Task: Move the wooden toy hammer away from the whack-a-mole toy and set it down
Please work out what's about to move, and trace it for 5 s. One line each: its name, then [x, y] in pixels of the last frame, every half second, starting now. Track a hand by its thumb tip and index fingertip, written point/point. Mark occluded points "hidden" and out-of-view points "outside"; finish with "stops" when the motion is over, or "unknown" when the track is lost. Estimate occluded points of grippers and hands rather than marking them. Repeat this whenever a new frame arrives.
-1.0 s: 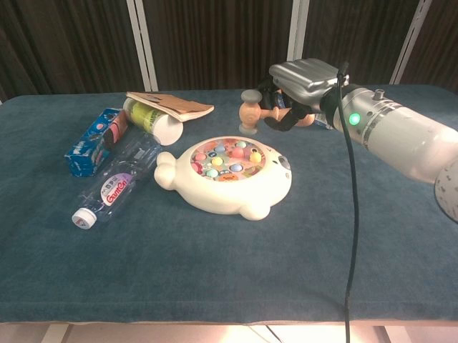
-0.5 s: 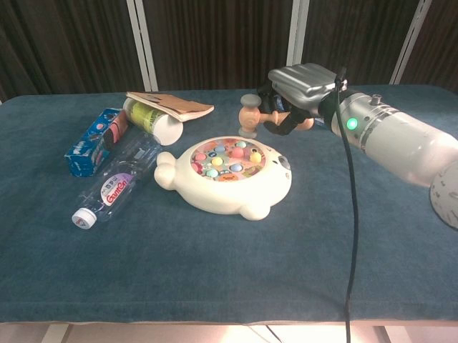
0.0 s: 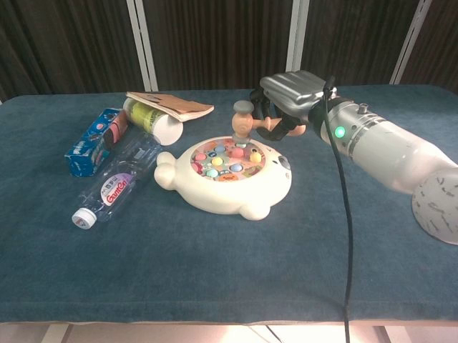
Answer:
wooden toy hammer: [261, 124] [261, 135] [273, 119] [278, 137] [284, 129] [332, 127] [368, 152] [375, 168] [380, 169] [382, 169] [386, 173]
five-fingered robot hand: [258, 129]/[255, 119] [258, 141]/[255, 130] [270, 124]/[268, 114] [274, 141]/[271, 131] [280, 134]/[277, 122] [329, 132]/[327, 118] [365, 157]/[364, 144] [373, 173]/[372, 160] [378, 174]/[377, 160] [384, 178]/[377, 158] [386, 180]/[374, 156]

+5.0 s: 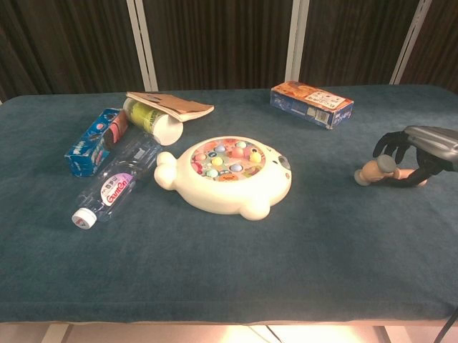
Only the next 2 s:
five-fingered robot hand: [386, 180]/[374, 156] [384, 175]/[374, 151] [387, 173]/[376, 147] stops

